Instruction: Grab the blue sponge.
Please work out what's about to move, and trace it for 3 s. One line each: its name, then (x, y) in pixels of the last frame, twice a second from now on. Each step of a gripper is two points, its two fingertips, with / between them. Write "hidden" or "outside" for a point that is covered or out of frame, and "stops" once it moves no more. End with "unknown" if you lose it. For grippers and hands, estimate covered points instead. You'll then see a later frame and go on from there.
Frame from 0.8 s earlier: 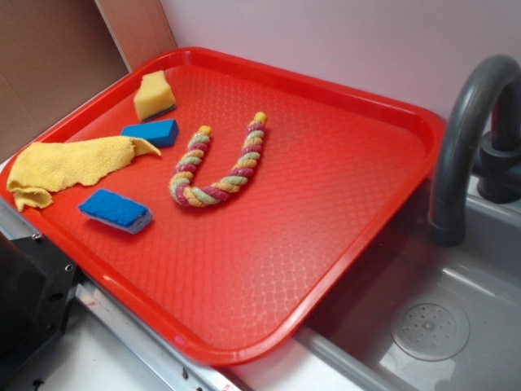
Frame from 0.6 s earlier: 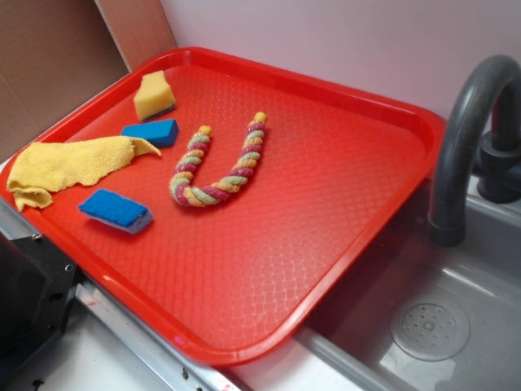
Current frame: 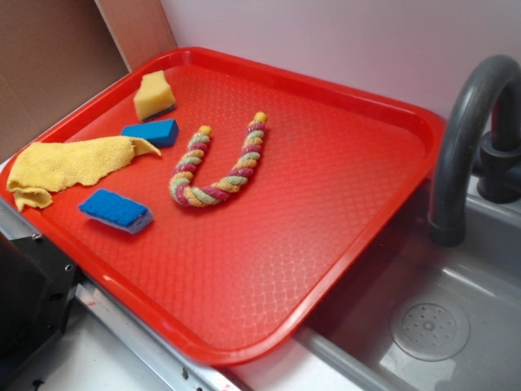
blue sponge: (116, 211) (116, 211) (116, 211) (116, 211) (116, 211) (113, 208) (109, 202)
robot's right gripper: outside (53, 109)/(25, 142) (89, 155)/(72, 202) (100, 174)/(87, 218) (117, 196)/(99, 241) (131, 204)/(115, 251) (129, 212)/(118, 247)

